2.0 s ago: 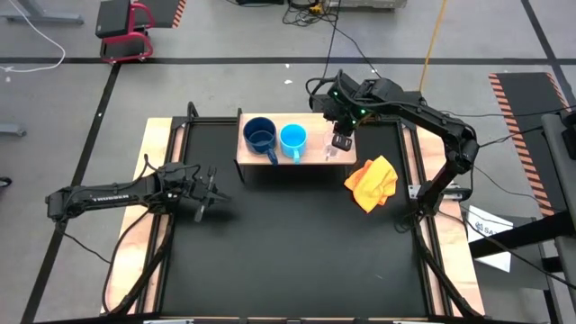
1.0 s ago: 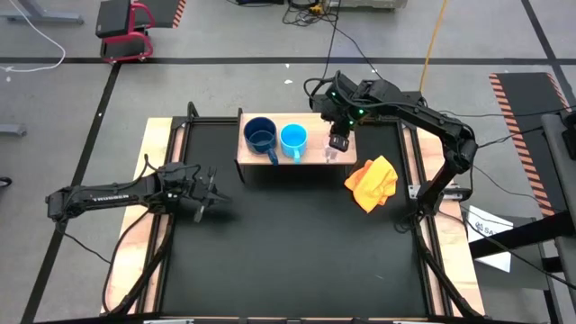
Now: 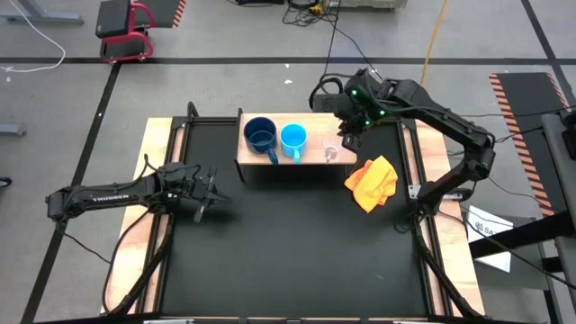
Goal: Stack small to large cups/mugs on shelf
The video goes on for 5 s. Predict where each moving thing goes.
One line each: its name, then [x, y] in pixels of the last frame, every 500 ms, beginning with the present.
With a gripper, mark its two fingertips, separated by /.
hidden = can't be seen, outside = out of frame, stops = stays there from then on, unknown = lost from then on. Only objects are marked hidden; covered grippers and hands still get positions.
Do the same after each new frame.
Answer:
right gripper: [338, 136]/[334, 119] [332, 149]/[329, 133] [334, 158]/[331, 144] [343, 169]/[342, 161] [347, 183]/[347, 180] [347, 202]/[347, 199] [351, 217]/[350, 214] [352, 220]/[351, 217] [358, 217]/[357, 214] [359, 213]/[358, 210] [356, 209]/[356, 206]

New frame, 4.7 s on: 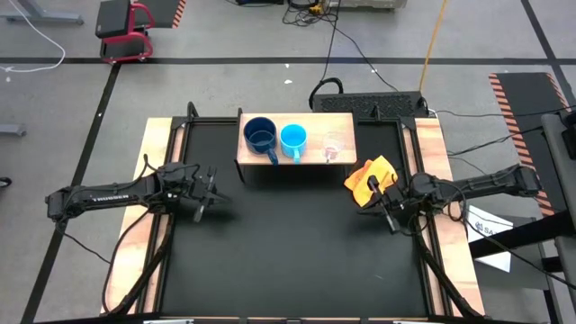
right gripper: [359, 212]/[358, 209] [354, 208]/[354, 205] [350, 205]/[350, 203] [352, 211]/[351, 208] [353, 216]/[352, 214] [354, 217]/[353, 214] [354, 212]/[353, 210] [351, 198]/[351, 195] [355, 201]/[355, 198] [359, 204]/[359, 201] [366, 203]/[366, 201]

